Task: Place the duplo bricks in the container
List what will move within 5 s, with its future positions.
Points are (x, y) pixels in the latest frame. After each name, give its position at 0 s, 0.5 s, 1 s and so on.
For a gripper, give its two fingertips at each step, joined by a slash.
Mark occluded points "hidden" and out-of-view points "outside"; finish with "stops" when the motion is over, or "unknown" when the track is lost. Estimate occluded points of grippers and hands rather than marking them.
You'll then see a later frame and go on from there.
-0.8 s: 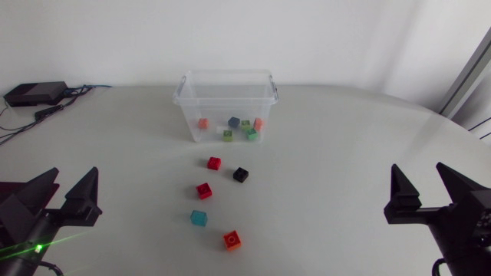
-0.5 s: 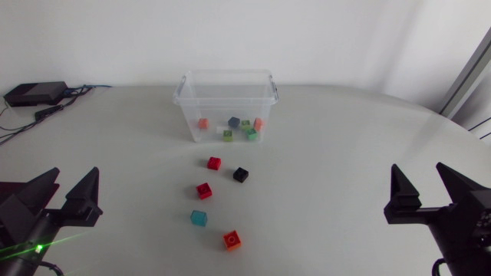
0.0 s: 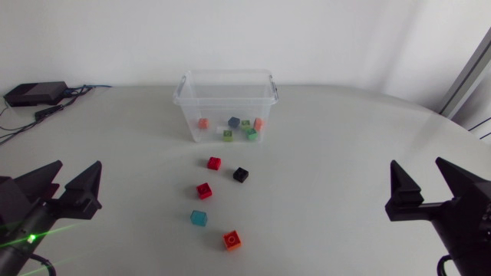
light blue duplo brick: (199, 219) (199, 219) (199, 219) (199, 219) (194, 212) (186, 202) (173, 154) (170, 108) (177, 89) (189, 83) (196, 83)
orange duplo brick: (232, 241) (232, 241) (232, 241) (232, 241) (232, 241) (232, 241) (232, 241) (232, 241) (232, 241) (232, 242) (229, 228)
robot's left gripper: (65, 165)/(106, 167) (127, 169)/(163, 179) (166, 205)/(197, 216) (186, 214)/(215, 224) (189, 217)/(208, 223) (190, 220)/(201, 223) (166, 161)/(178, 163) (166, 106)/(177, 106) (173, 93)/(184, 93) (186, 87)/(196, 87) (193, 87)/(203, 87)
robot's right gripper: (385, 165)/(432, 163) (367, 154)/(411, 147) (333, 180)/(369, 169) (311, 190)/(346, 179) (302, 192)/(335, 180) (287, 210)/(319, 194) (243, 226)/(273, 208) (227, 243)/(255, 224) (222, 253)/(249, 234) (225, 249)/(241, 237) (225, 232)/(236, 225)

